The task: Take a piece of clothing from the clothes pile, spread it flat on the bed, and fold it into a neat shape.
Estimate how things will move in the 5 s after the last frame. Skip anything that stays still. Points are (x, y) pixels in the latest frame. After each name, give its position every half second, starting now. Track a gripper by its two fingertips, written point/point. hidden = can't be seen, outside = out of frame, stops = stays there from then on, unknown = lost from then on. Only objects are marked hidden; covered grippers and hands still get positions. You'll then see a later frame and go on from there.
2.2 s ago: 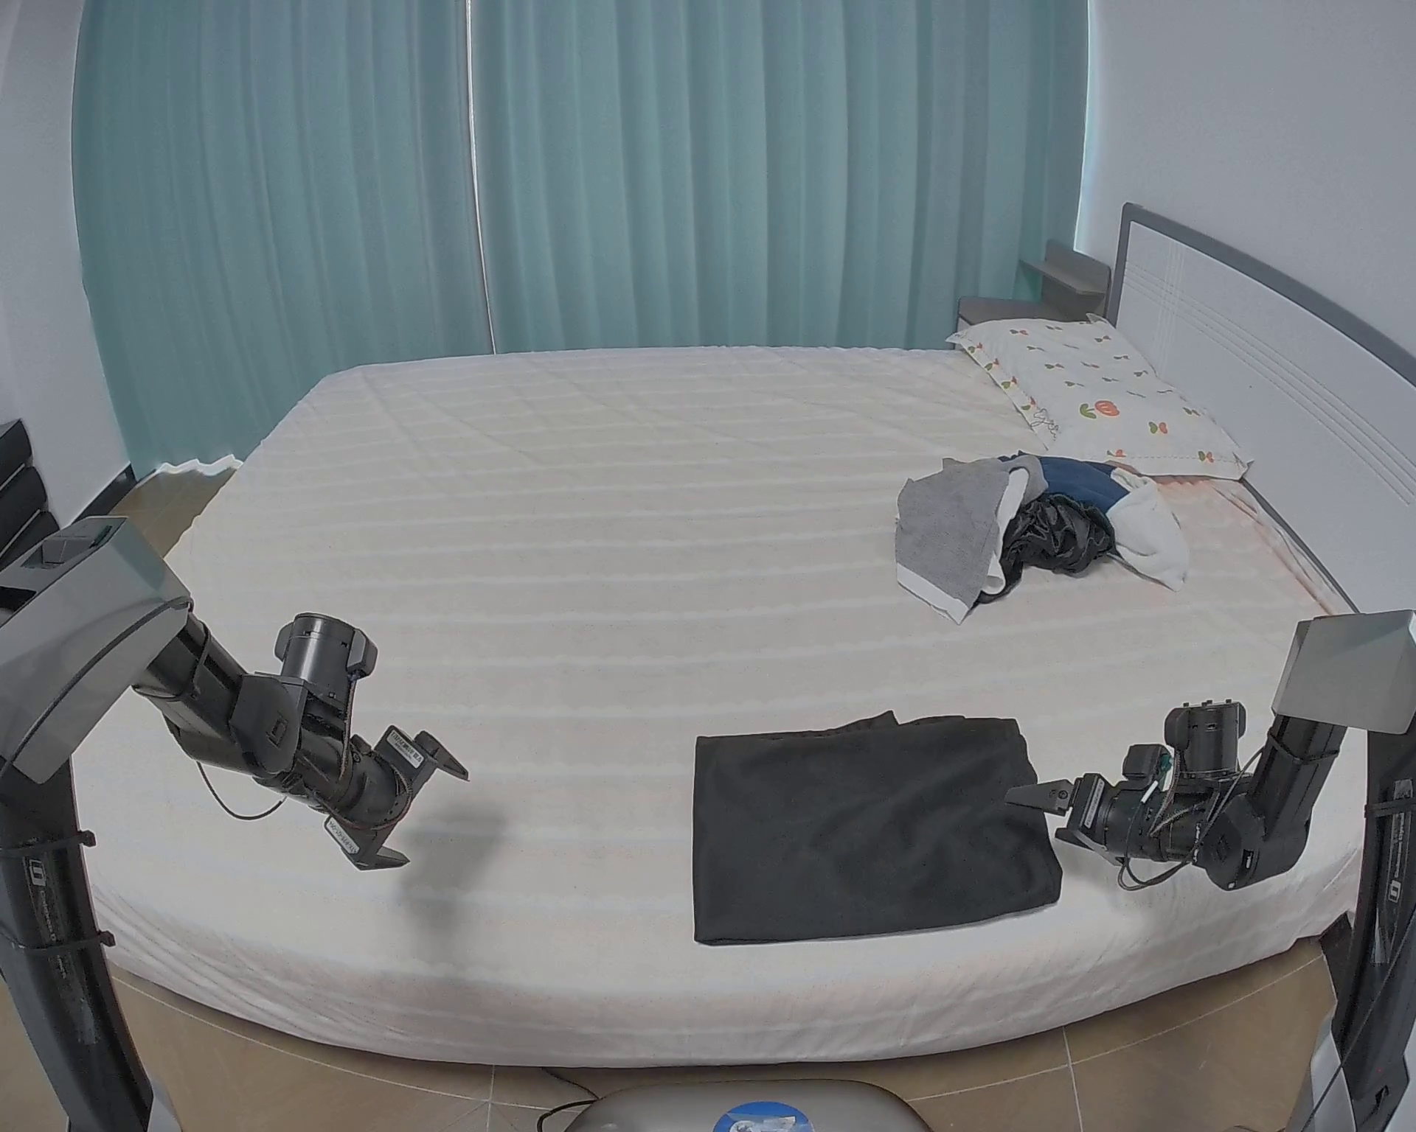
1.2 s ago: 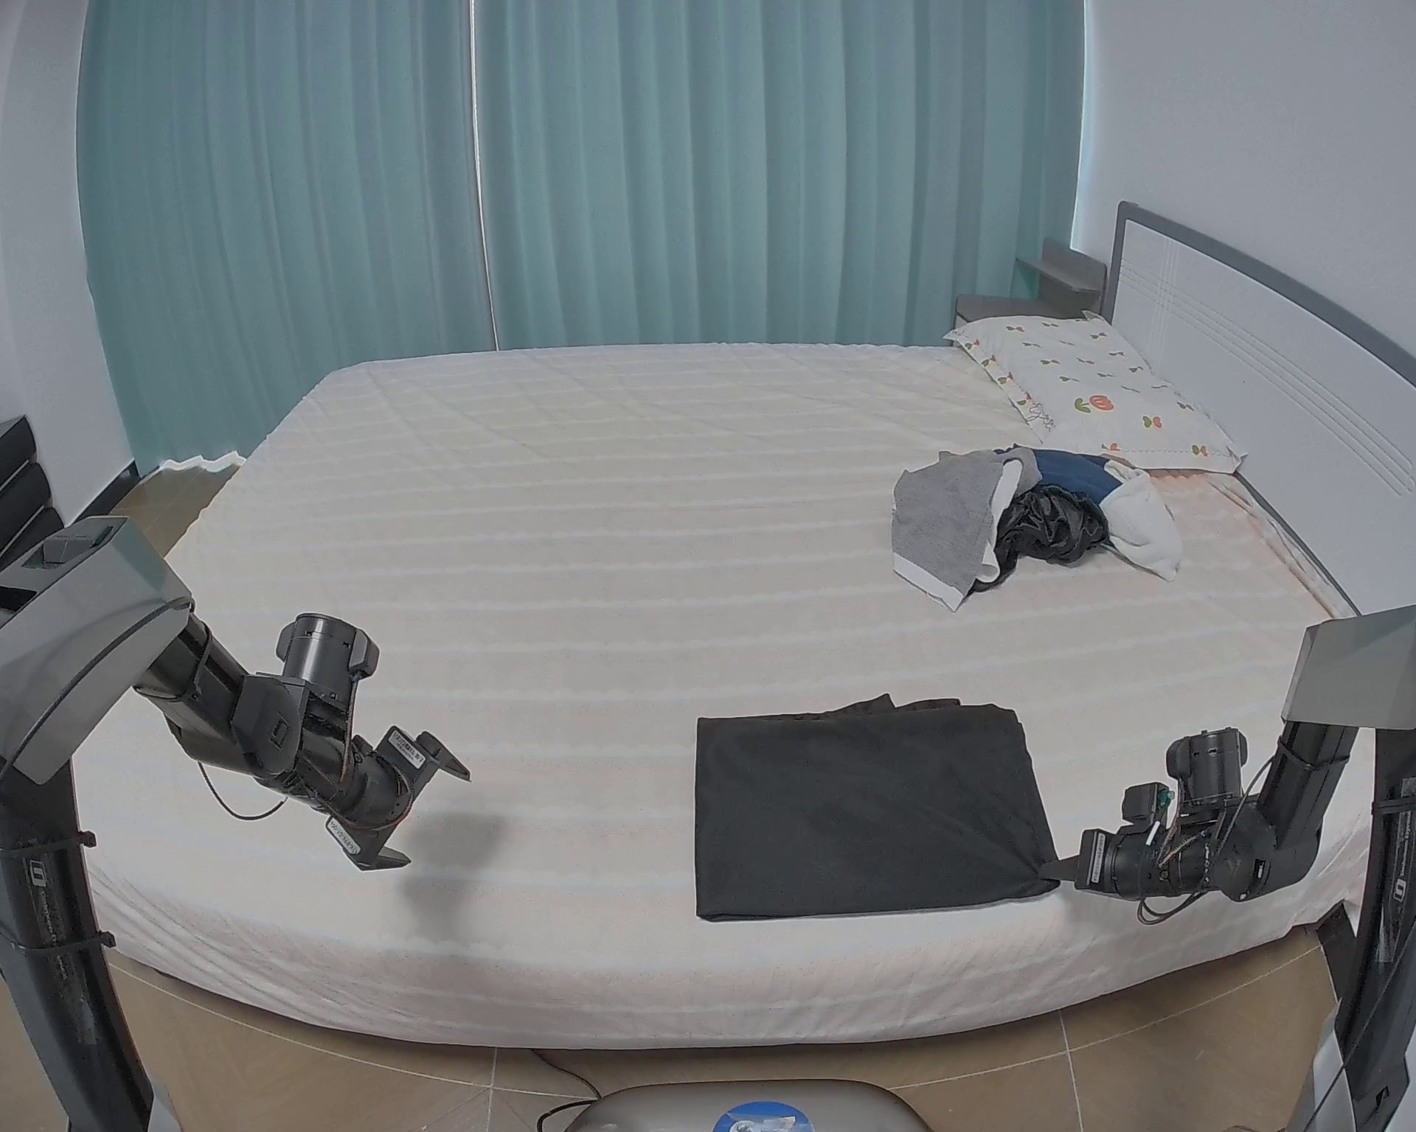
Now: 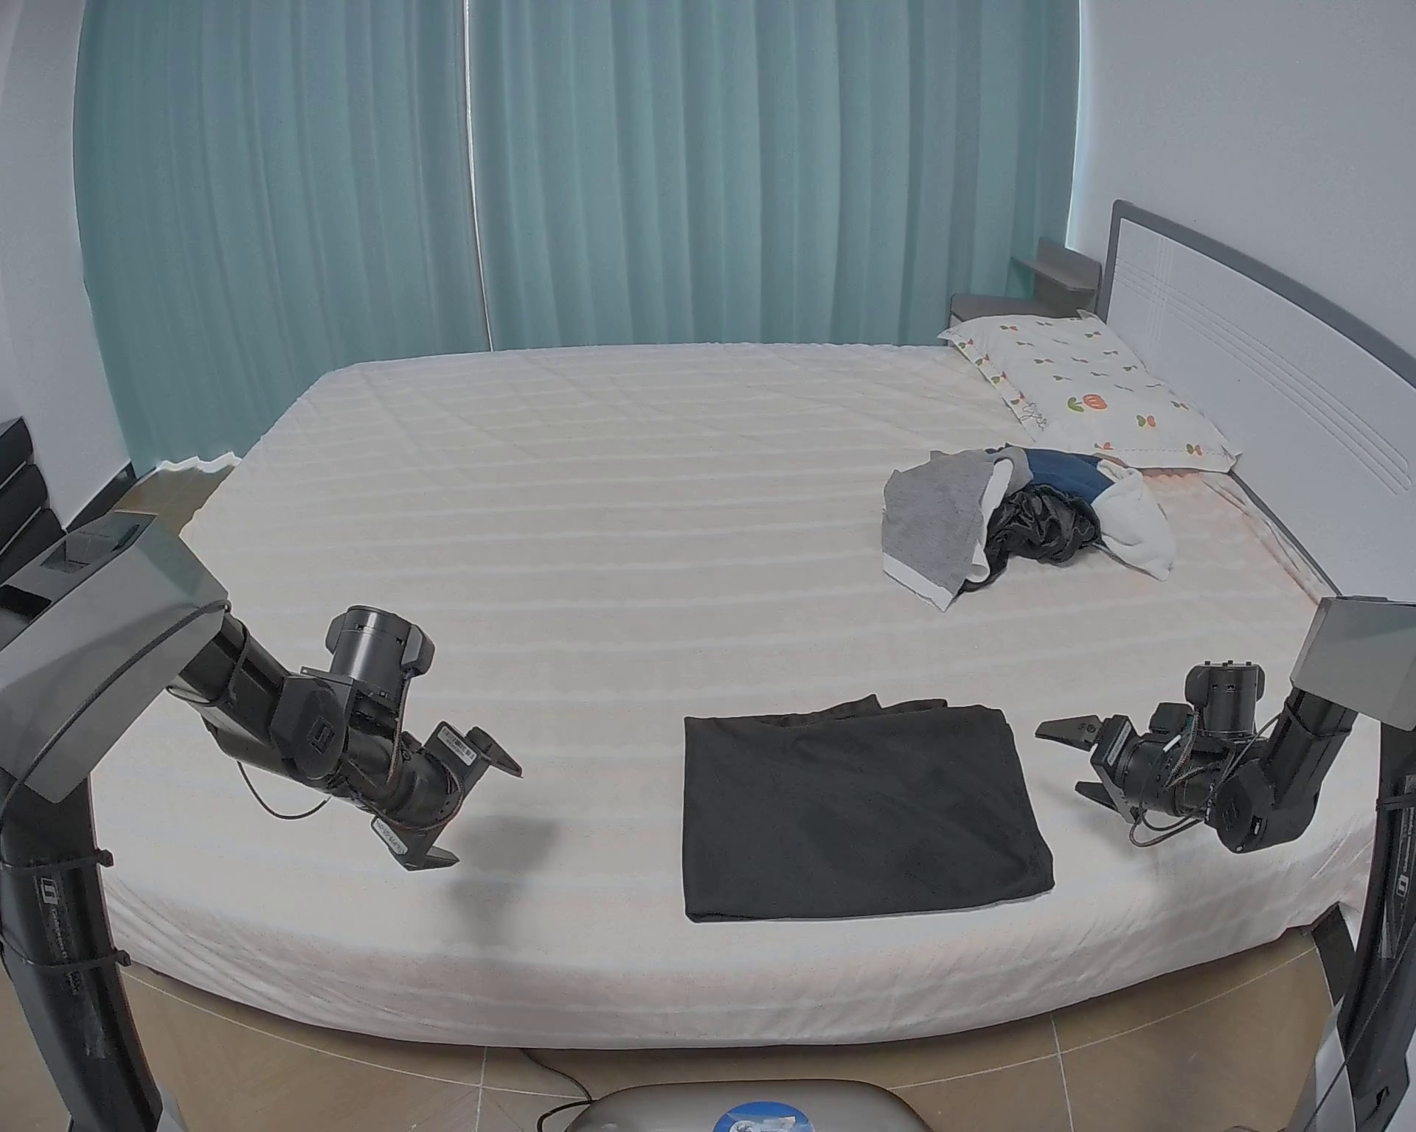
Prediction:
black folded garment: (858, 811) (777, 817) (719, 823) (719, 827) (719, 827) (718, 826) (715, 825) (706, 825) (712, 830) (711, 836) (711, 842)
robot's left gripper: (456, 854)/(515, 771) (473, 846)/(534, 764) (492, 833)/(565, 767) (524, 813)/(606, 776) (529, 834)/(611, 803) (566, 814)/(579, 809) (550, 808)/(555, 806) (540, 804)/(545, 801) (533, 807)/(538, 804) stops

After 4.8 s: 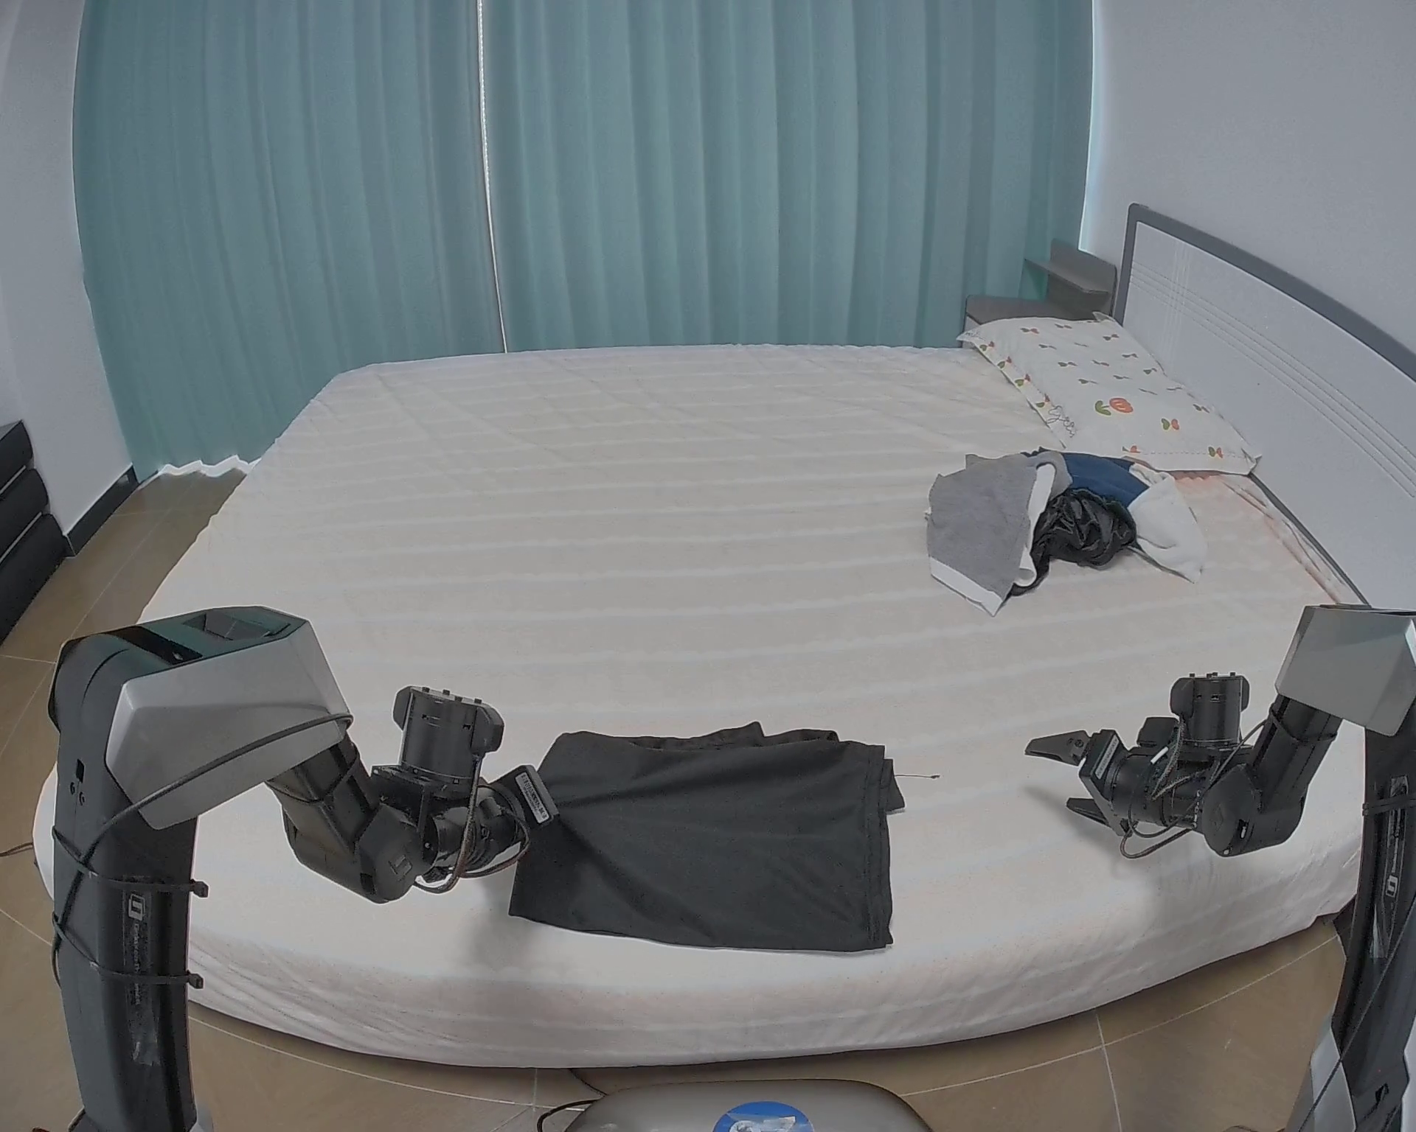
robot's left gripper: (530, 809)/(535, 806) (529, 818)/(534, 816) (532, 825)/(537, 822) (489, 846)/(570, 802) (414, 783)/(491, 729) (313, 702)/(393, 635) (134, 648)/(222, 592) outside/(14, 735) outside outside/(59, 887) (64, 941)/(159, 976)
robot's right gripper: (1032, 741)/(1071, 795) (1032, 741)/(1071, 795) (1031, 742)/(1071, 795) (1032, 742)/(1071, 795) (1043, 690)/(1086, 744) (1138, 590)/(1185, 649) (1291, 654)/(1328, 680) (1335, 961)/(1388, 872) (1313, 990)/(1395, 891) (1322, 966)/(1404, 886) (1310, 973)/(1389, 918)

